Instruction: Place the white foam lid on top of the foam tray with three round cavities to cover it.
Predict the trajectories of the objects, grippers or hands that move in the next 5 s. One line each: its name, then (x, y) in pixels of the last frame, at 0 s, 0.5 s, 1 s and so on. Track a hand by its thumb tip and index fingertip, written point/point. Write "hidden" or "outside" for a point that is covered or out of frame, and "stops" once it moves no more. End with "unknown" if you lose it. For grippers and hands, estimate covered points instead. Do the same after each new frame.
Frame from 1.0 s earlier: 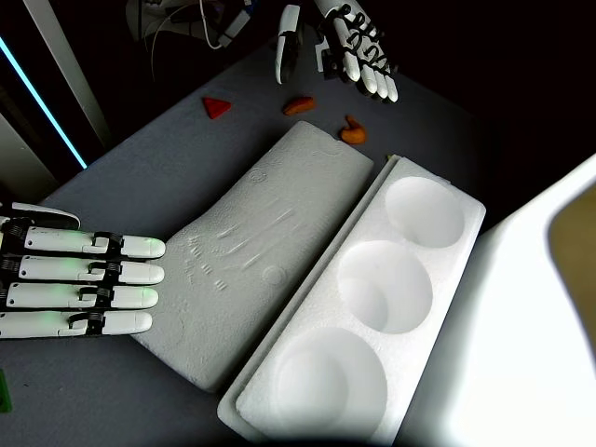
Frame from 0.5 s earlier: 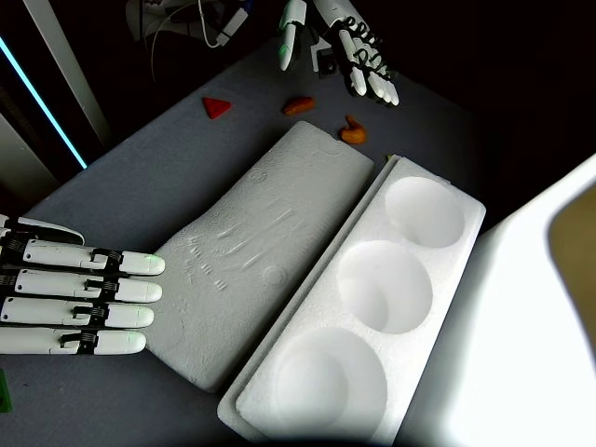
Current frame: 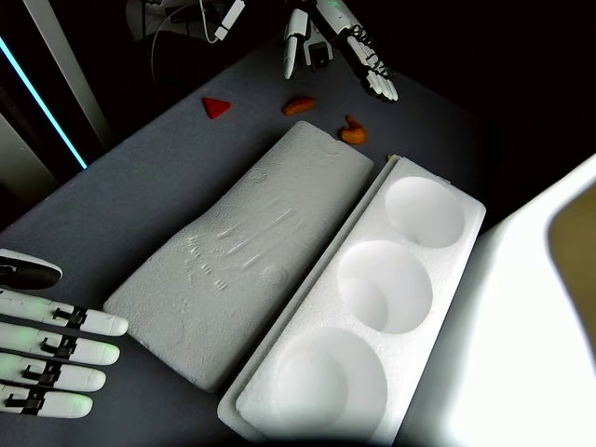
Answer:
white foam lid: (245, 255) (245, 255) (245, 255) (245, 255) (243, 254) (235, 246) (230, 236) (243, 226) (286, 235) (333, 260) (370, 280)
left robot hand: (61, 274)/(127, 327) (58, 286)/(116, 356) (71, 295)/(126, 371) (94, 296)/(148, 373) (108, 292)/(161, 368) (97, 285)/(145, 359) (84, 276)/(130, 350) (76, 264)/(129, 350) (100, 272)/(161, 375) (141, 316)/(201, 415) (176, 355)/(236, 445)
right robot hand: (287, 77)/(379, 92) (276, 92)/(361, 117) (272, 109)/(351, 138) (272, 119)/(351, 146) (273, 122)/(352, 146) (274, 110)/(351, 134) (276, 94)/(353, 115) (291, 68)/(378, 73) (325, 64)/(429, 50) (341, 90)/(450, 76) (356, 111)/(469, 98)

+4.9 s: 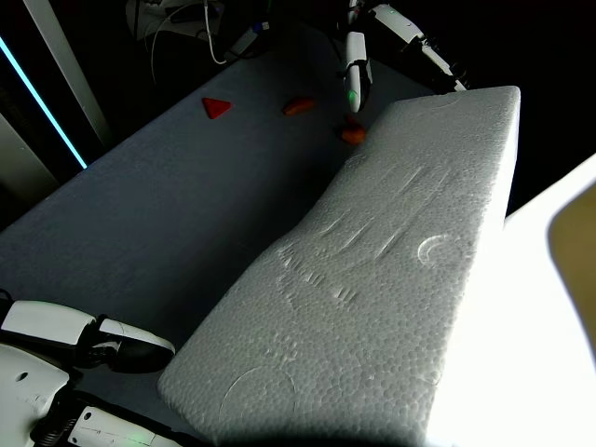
white foam lid: (371, 279) (368, 282) (384, 293) (388, 296) (389, 297) (387, 296) (386, 296) (392, 299) stops
left robot hand: (174, 352)/(233, 445) (183, 367)/(250, 445) (204, 378)/(272, 445) (209, 370)/(282, 445) (207, 374)/(282, 445) (199, 374)/(276, 445) (178, 374)/(256, 445) (139, 363)/(223, 445) (92, 297)/(171, 360) (99, 197)/(197, 220) (123, 175)/(212, 190)
right robot hand: (355, 111)/(468, 97) (361, 111)/(475, 104) (377, 129)/(490, 133) (376, 136)/(484, 142) (370, 138)/(475, 142) (364, 140)/(466, 141) (359, 142)/(457, 138) (351, 121)/(439, 123) (324, 86)/(417, 102) (281, 69)/(368, 94) (247, 77)/(321, 118)

